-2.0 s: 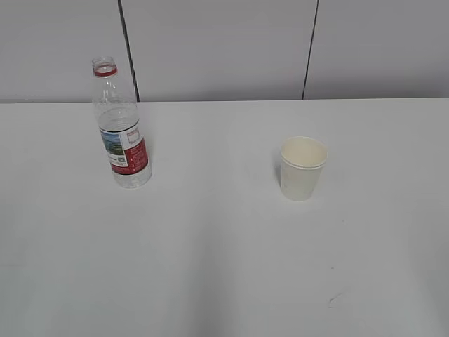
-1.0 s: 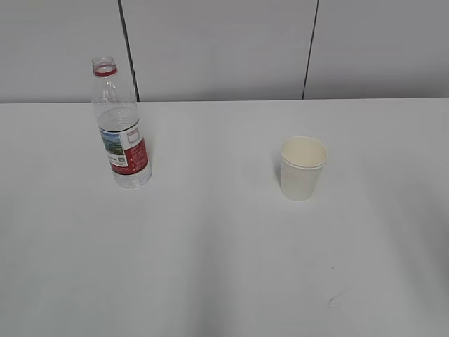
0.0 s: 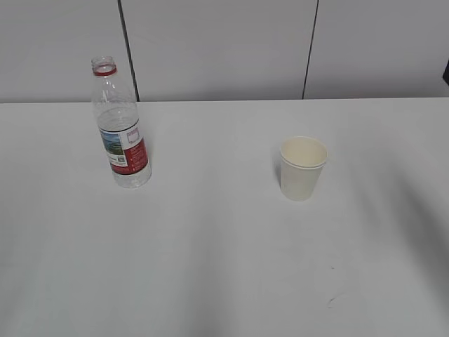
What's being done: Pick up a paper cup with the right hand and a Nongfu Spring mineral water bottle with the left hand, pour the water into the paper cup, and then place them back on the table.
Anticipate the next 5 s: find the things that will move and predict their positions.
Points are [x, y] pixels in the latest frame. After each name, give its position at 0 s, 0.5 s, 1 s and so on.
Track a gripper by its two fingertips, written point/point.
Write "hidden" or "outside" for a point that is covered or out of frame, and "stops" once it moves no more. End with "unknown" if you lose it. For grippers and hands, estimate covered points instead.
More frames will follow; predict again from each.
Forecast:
robot's left gripper: outside outside outside [21, 116]/[55, 125] [45, 123]/[76, 133] [51, 125]/[82, 136] [52, 125]/[82, 137] [52, 125]/[82, 137] [51, 123]/[82, 135] [48, 104]/[79, 117] [48, 105]/[79, 117]
robot's right gripper: outside [448, 64]/outside [448, 64]/outside [421, 89]/outside [367, 128]/[404, 121] [336, 184]/[368, 175] [331, 193]/[362, 183] [330, 185]/[362, 176] [313, 188]/[342, 183] [296, 182]/[323, 175] [285, 179]/[308, 171]

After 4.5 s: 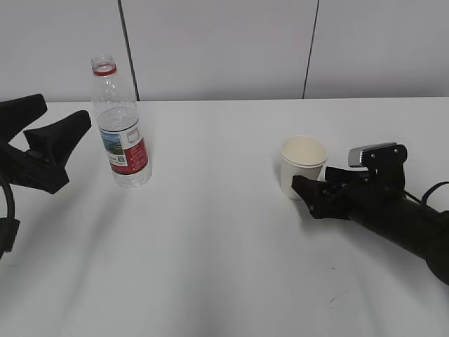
clear water bottle with red label: [122, 129] [122, 129] [122, 129] [122, 129] [122, 129] [122, 129] [122, 129] [122, 129] [122, 129] [127, 122] [136, 122]
white paper cup: [302, 167] [298, 165] [294, 164] [290, 163] [290, 161] [289, 162] [288, 163] [286, 164] [273, 176] [239, 185] [218, 187]
robot's left gripper: [48, 104]/[79, 117] [48, 105]/[79, 117] [48, 105]/[79, 117] [48, 105]/[79, 117] [50, 112]/[81, 124] [49, 137]/[87, 146] [87, 133]/[121, 141] [117, 123]/[145, 131] [131, 127]/[147, 132] [135, 120]/[151, 129] [143, 106]/[156, 121]
robot's right gripper: [297, 182]/[323, 175] [285, 179]/[309, 171] [283, 178]/[309, 169] [270, 174]/[295, 164] [270, 175]/[291, 166] [270, 174]/[291, 166] [270, 174]/[290, 166] [268, 177]/[287, 168] [255, 192]/[272, 179] [222, 206]/[235, 186] [206, 205]/[218, 185]

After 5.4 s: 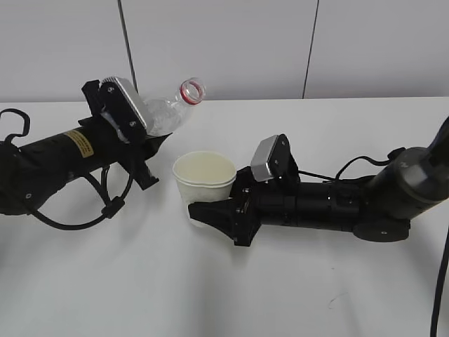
clear water bottle with red label: [145, 124] [143, 119] [142, 114] [141, 112] [139, 109] [138, 107] [138, 106] stops
white paper cup: [206, 189] [213, 177] [215, 173] [215, 174] [215, 174] [215, 175] [215, 174] [214, 176] stops
robot's left gripper: [156, 110]/[167, 129] [151, 107]/[160, 126] [151, 95]/[158, 115] [148, 90]/[153, 110] [143, 85]/[147, 104] [142, 81]/[146, 101] [142, 81]/[146, 101] [141, 79]/[146, 99] stops
robot's right gripper: [194, 208]/[205, 188] [198, 194]/[212, 177] [203, 189]/[218, 174] [203, 189]/[218, 173] [203, 189]/[218, 174] [203, 190]/[218, 174] [203, 190]/[218, 174] [203, 190]/[218, 174] [202, 194]/[216, 177] stops

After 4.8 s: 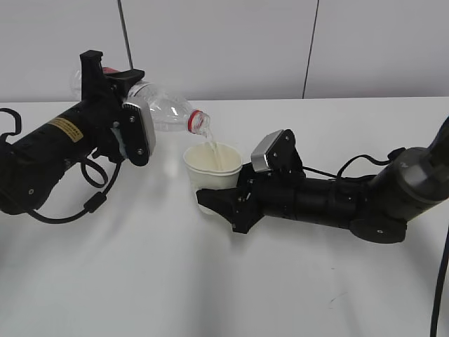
clear water bottle with red label: [137, 103] [137, 103] [136, 102] [134, 100] [132, 99] [130, 98] [128, 98] [126, 93] [118, 84] [114, 96] [120, 118]
white paper cup: [213, 179] [213, 180] [213, 179] [213, 178] [214, 177] [216, 173] [218, 169] [226, 157] [238, 143] [248, 136] [275, 127]
robot's left gripper: [141, 77]/[145, 97] [141, 77]/[145, 97] [141, 77]/[145, 97] [138, 76]/[142, 95] [137, 75]/[142, 95] [137, 75]/[142, 95] [132, 78]/[141, 98] [123, 80]/[139, 96] [120, 84]/[139, 92] [120, 97]/[139, 99] [123, 118]/[141, 120]
robot's right gripper: [202, 194]/[216, 178] [202, 195]/[216, 178] [202, 195]/[216, 178] [202, 195]/[216, 178] [202, 194]/[216, 177] [202, 193]/[217, 176] [205, 185]/[221, 170] [214, 168]/[232, 155] [222, 157]/[241, 147] [232, 149]/[252, 141] [260, 138]/[282, 135]

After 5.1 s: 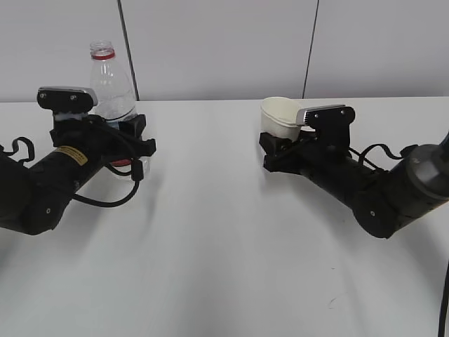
clear water bottle with red label: [120, 117] [120, 117] [120, 117] [121, 117] [121, 117] [121, 117] [121, 119] [122, 124] [122, 128] stops
white paper cup: [280, 129] [280, 144] [280, 147] stops
robot's left gripper: [123, 117]/[141, 119] [122, 117]/[140, 119] [123, 117]/[141, 119] [124, 117]/[142, 119] [124, 117]/[142, 119] [124, 117]/[142, 119] [123, 117]/[141, 119] [126, 125]/[143, 128] [119, 124]/[149, 128] [100, 110]/[134, 117] [70, 71]/[110, 79]
robot's right gripper: [263, 140]/[285, 136] [265, 154]/[287, 149] [265, 160]/[286, 154] [264, 161]/[285, 155] [260, 165]/[289, 159] [264, 168]/[293, 162] [282, 175]/[312, 170] [306, 195]/[337, 188] [309, 190]/[341, 183] [318, 194]/[352, 185] [327, 169]/[363, 160]

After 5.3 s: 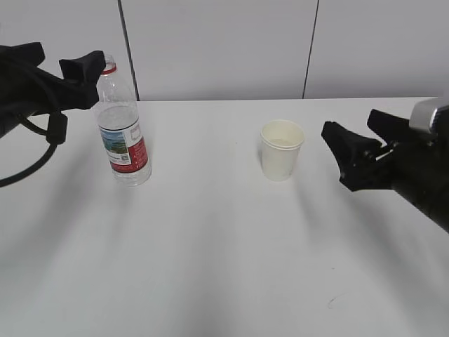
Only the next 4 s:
robot's left gripper: [51, 50]/[94, 57] [50, 8]/[92, 13] [15, 28]/[57, 34] outside outside outside stops
robot's right gripper: [330, 129]/[367, 120] [326, 71]/[365, 65] [370, 36]/[416, 33] [399, 58]/outside [426, 60]/outside outside outside stops

